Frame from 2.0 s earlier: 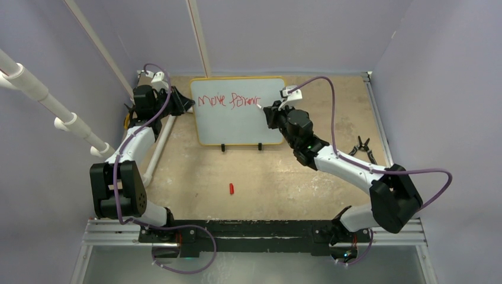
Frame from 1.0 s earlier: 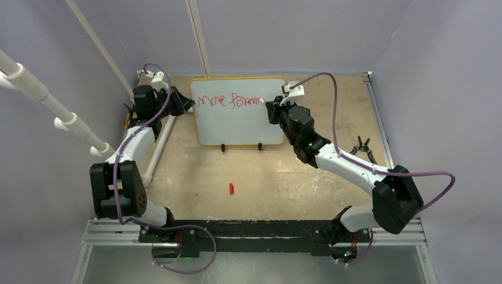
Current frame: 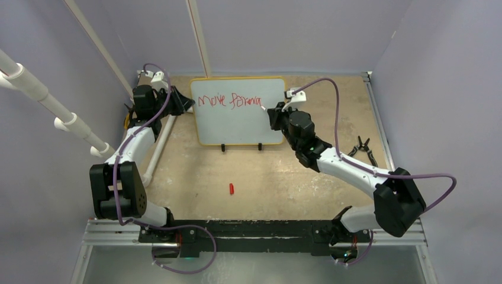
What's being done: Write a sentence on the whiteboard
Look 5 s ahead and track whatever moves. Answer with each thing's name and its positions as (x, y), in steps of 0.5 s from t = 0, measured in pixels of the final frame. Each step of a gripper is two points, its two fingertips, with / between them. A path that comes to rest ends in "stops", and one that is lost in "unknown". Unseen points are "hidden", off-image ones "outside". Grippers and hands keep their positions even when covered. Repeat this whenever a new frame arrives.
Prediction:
robot's right gripper: (270, 109)/(271, 108) (274, 104)/(276, 104) (271, 104)/(272, 104) (272, 103)/(273, 103) (274, 109)/(276, 109) (274, 108)/(275, 108) (275, 104)/(277, 104) (276, 103)/(277, 103) (280, 104)/(282, 104) (283, 105)/(284, 105) (278, 106)/(279, 106)

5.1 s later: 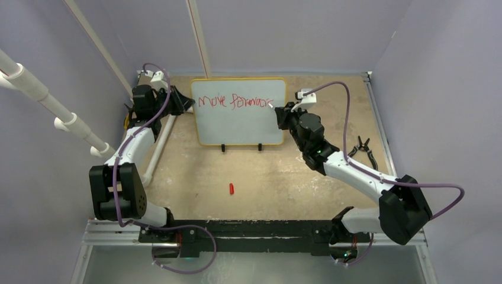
white marker with red tip: (275, 108) (276, 111) (278, 104) (278, 101) (279, 107) (281, 110) (287, 106) (285, 109) (285, 111) stops
robot's left gripper: (192, 101)/(194, 101) (192, 101)/(194, 101) (192, 101)/(194, 101) (192, 101)/(194, 101) (192, 101)/(194, 101) (192, 101)/(194, 101) (198, 103)/(200, 103) (190, 112)/(201, 112) (208, 132)/(220, 132) (230, 146)/(242, 146) (230, 148)/(240, 148)
robot's right gripper: (277, 107)/(279, 107) (280, 110)/(281, 110) (280, 106)/(282, 106) (281, 97)/(282, 97) (281, 105)/(282, 105) (283, 109)/(284, 109) (290, 105)/(291, 105) (289, 108)/(290, 107) (289, 111)/(290, 111) stops

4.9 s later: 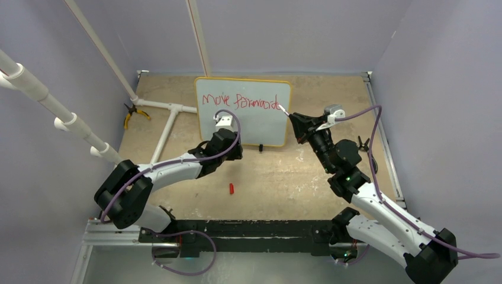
yellow-framed whiteboard: (243, 111) (243, 111) (243, 111) (243, 111) (243, 111) (243, 111) (243, 111) (244, 111) (247, 114) (259, 119) (267, 122)
robot's left gripper: (231, 148)/(241, 149) (223, 149)/(233, 149) (223, 148)/(230, 147) (224, 148)/(227, 148) (227, 149)/(229, 149) (223, 150)/(231, 150) (220, 148)/(229, 147) (226, 145)/(229, 145) (230, 148)/(233, 148) (241, 152)/(244, 152) (247, 155)/(255, 156)

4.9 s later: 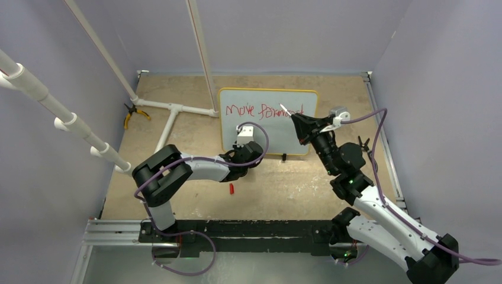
white marker with red tip: (289, 113) (291, 114) (290, 116) (285, 119) (278, 121) (266, 125) (244, 128) (236, 129) (234, 128) (234, 132) (235, 133)
robot's left gripper: (247, 155)/(253, 155) (247, 151)/(262, 153) (228, 134)/(243, 137) (203, 111)/(217, 112) (201, 101)/(215, 103) (206, 106)/(219, 108) (214, 108)/(223, 110) (217, 110)/(223, 112) (220, 112)/(224, 113) stops
robot's right gripper: (293, 113)/(295, 113) (295, 114)/(296, 113) (294, 116)/(295, 116) (293, 118)/(294, 118) (285, 120)/(286, 119) (270, 123)/(271, 122) (243, 127)/(244, 127) (235, 127)/(237, 127) (235, 125)/(237, 125) (236, 130)/(237, 130) (237, 131)/(238, 131)

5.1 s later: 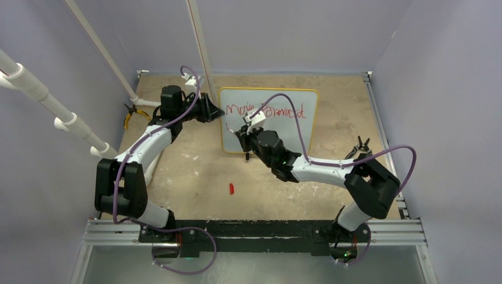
robot's right gripper: (237, 131)/(238, 130) (238, 129)/(239, 128) (240, 132)/(241, 131) (241, 131)/(242, 131) (241, 126)/(242, 126) (243, 121)/(244, 120) (243, 126)/(244, 126) stops

